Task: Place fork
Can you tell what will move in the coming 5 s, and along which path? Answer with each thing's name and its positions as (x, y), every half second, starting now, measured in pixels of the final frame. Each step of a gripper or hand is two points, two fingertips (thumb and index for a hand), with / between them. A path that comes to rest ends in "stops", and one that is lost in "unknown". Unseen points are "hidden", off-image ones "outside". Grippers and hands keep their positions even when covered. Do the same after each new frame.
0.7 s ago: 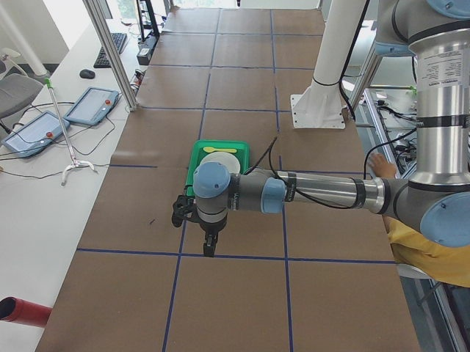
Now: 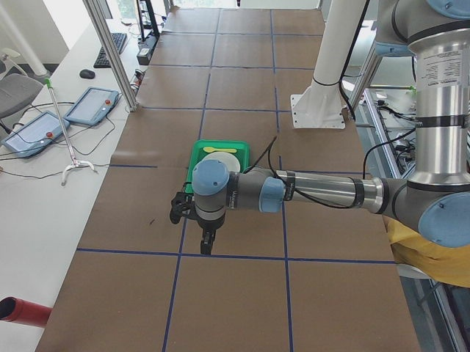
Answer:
black robot gripper: (206, 254)/(206, 250) (209, 224)/(209, 219) (211, 193)/(212, 188) (215, 182)/(216, 177) (220, 179)/(220, 174) (223, 177)/(223, 173) stops
human hand on the left: outside outside outside outside outside (378, 172)/(371, 168) (377, 176)/(371, 172) (378, 180)/(371, 176) (385, 180)/(378, 177) (392, 181)/(385, 178) (398, 181)/(391, 178)
human hand on the right: outside outside outside outside outside outside outside (397, 191)/(391, 194) (397, 186)/(389, 189) (397, 181)/(388, 185) (400, 177)/(388, 182)

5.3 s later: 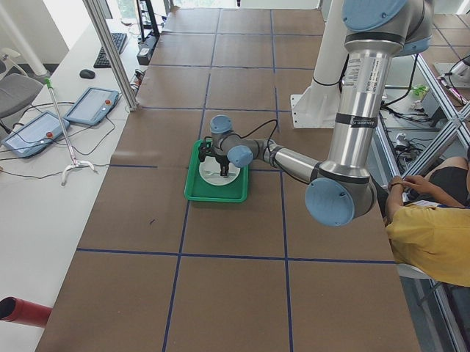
pale green plastic fork: (219, 173) (208, 171) (203, 178) (204, 192) (214, 188) (217, 192) (217, 192) (217, 192) hidden hidden hidden
black robot gripper: (224, 176)/(224, 173) (215, 174)/(215, 171) (210, 182)/(210, 179) (211, 195)/(211, 192) (221, 191)/(221, 188) (222, 194)/(222, 191) (220, 192)/(220, 188) (214, 203)/(215, 199) (204, 232)/(205, 227) (205, 246)/(206, 241) (210, 254)/(211, 249)

